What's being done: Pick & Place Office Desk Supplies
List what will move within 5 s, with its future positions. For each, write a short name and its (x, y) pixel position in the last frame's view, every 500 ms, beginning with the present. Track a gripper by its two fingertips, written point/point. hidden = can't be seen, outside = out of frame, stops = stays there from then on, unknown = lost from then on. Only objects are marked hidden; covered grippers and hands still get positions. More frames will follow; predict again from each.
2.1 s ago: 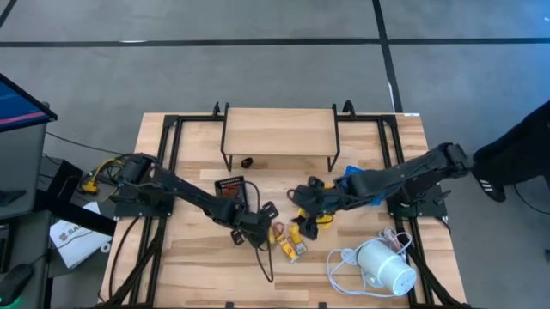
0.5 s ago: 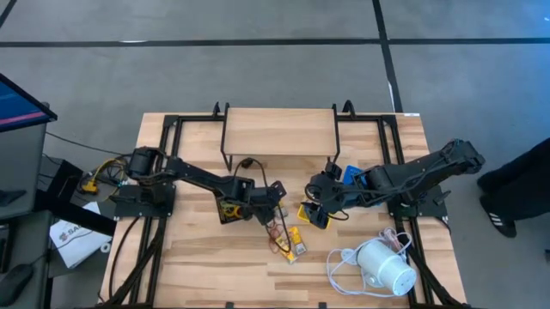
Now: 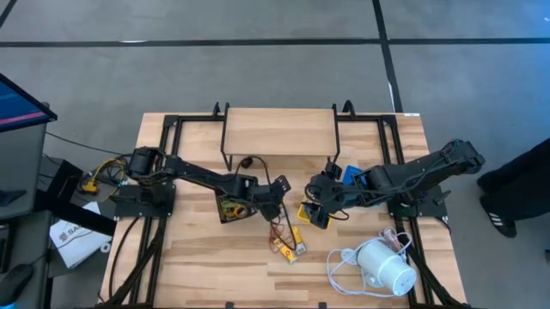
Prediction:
black basket of colored bands: (232, 200) (232, 200) (232, 200) (232, 200) (232, 200) (231, 200) (227, 202) (220, 203) (212, 204) (206, 204) (206, 204)
robot's left gripper: (284, 193)/(275, 198) (283, 197)/(274, 204) (277, 195)/(269, 201) (270, 185)/(267, 196) (270, 186)/(269, 196) (262, 187)/(262, 196) (251, 192)/(252, 201) (245, 200)/(245, 209) (233, 200)/(234, 209) (259, 191)/(258, 201) (275, 193)/(269, 204)

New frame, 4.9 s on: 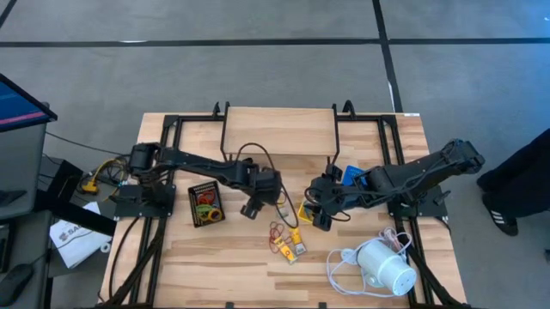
yellow and white packet: (278, 206) (278, 206) (282, 206) (285, 206) (287, 206) (288, 205) (287, 197) (286, 188) stops
robot's left gripper: (270, 195)/(265, 204) (278, 199)/(270, 209) (283, 195)/(275, 204) (287, 197)/(279, 205) (288, 199)/(283, 204) (288, 201)/(284, 204) (288, 197)/(285, 200) (293, 190)/(290, 194) stops
robot's right gripper: (305, 206)/(309, 189) (306, 206)/(311, 189) (306, 207)/(311, 190) (307, 208)/(312, 191) (307, 209)/(312, 192) (307, 208)/(312, 191) (313, 197)/(320, 181) (324, 186)/(333, 171) stops

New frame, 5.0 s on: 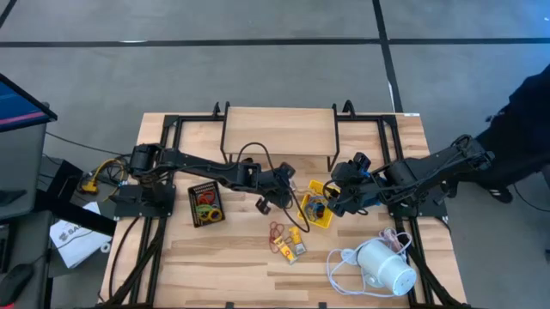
yellow and white packet: (286, 186) (286, 189) (287, 190) (288, 190) (288, 189) (290, 181) (305, 170) (330, 165) (351, 161) (356, 163) (359, 172)
robot's left gripper: (291, 189)/(288, 193) (283, 181)/(282, 192) (282, 183)/(280, 196) (284, 185)/(283, 196) (284, 191)/(284, 194) (285, 183)/(285, 186) (302, 166)/(302, 170) (331, 159)/(331, 163) (348, 158)/(348, 162) (354, 163)/(353, 167) (354, 171)/(353, 175)
robot's right gripper: (324, 187)/(333, 172) (324, 187)/(333, 172) (324, 189)/(333, 174) (324, 190)/(333, 175) (325, 190)/(333, 175) (328, 187)/(338, 172) (343, 174)/(354, 160) (361, 169)/(372, 156) (366, 174)/(374, 160) stops

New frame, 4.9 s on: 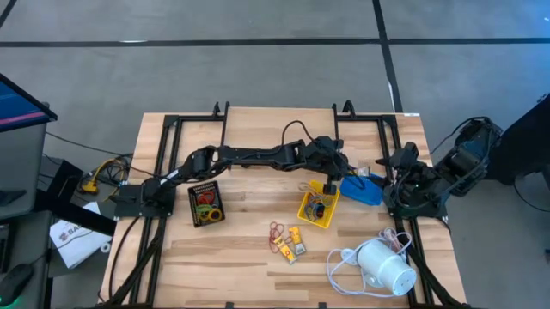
yellow and white packet: (358, 172) (360, 172) (360, 175) (359, 181) stops
yellow and white packet: (286, 250) (286, 250) (286, 250) (286, 250) (286, 250) (286, 250) (286, 250) hidden (290, 245) (292, 242) (296, 234)
robot's left gripper: (354, 171)/(354, 175) (357, 170)/(356, 174) (362, 173)/(361, 178) (365, 168)/(363, 177) (317, 190)/(314, 199) (281, 223)/(278, 232) (286, 239)/(280, 248) (288, 245)/(282, 254) (293, 239)/(288, 246) (294, 238)/(291, 242) (296, 234)/(294, 238)
robot's right gripper: (367, 177)/(375, 162) (366, 178)/(375, 164) (367, 178)/(376, 164) (368, 181)/(376, 167) (364, 185)/(373, 170) (363, 189)/(371, 174) stops

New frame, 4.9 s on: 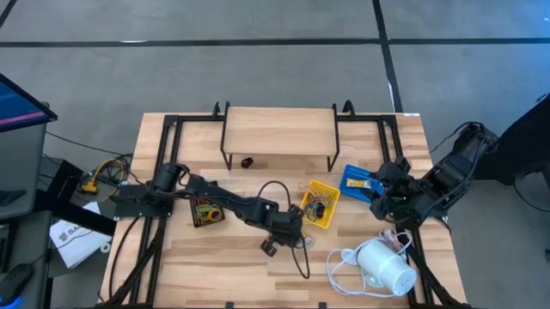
yellow and white packet: (292, 240) (314, 208) (338, 172) (340, 176) (343, 179) (340, 181) (338, 179) stops
robot's left gripper: (295, 236)/(292, 239) (312, 216)/(310, 220) (334, 168)/(333, 173) (338, 174)/(337, 179) (339, 178)/(338, 182) (338, 181)/(336, 186) stops
robot's right gripper: (359, 190)/(368, 175) (360, 186)/(368, 170) (366, 192)/(371, 174) (360, 184)/(369, 167) (358, 199)/(363, 180) (363, 188)/(371, 169) (347, 191)/(359, 172) (338, 192)/(350, 173) (327, 190)/(338, 169) stops

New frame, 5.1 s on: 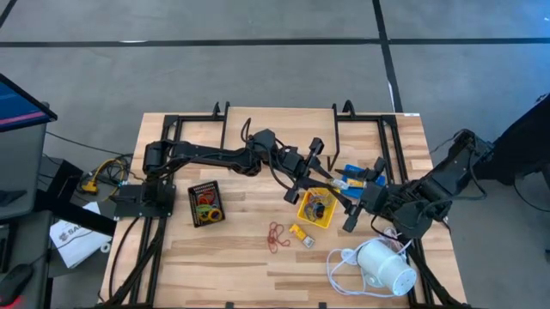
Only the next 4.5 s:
yellow and white packet: (336, 183) (336, 182) (336, 182) (336, 182) (337, 182) (337, 181) (338, 181) (338, 181) (338, 180) (350, 177)
robot's left gripper: (336, 183)/(334, 188) (336, 183)/(334, 188) (336, 183)/(334, 188) (336, 183)/(334, 188) (336, 183)/(334, 187) (336, 183)/(334, 188) (336, 183)/(334, 187) (336, 182)/(334, 186) (337, 179)/(333, 189) (331, 164)/(326, 177)
robot's right gripper: (326, 187)/(335, 171) (328, 183)/(333, 174) (328, 183)/(333, 174) (328, 183)/(333, 174) (328, 182)/(332, 175) (328, 183)/(333, 174) (329, 182)/(332, 175) (329, 182)/(332, 175) (329, 181)/(332, 175) (334, 178)/(338, 172)

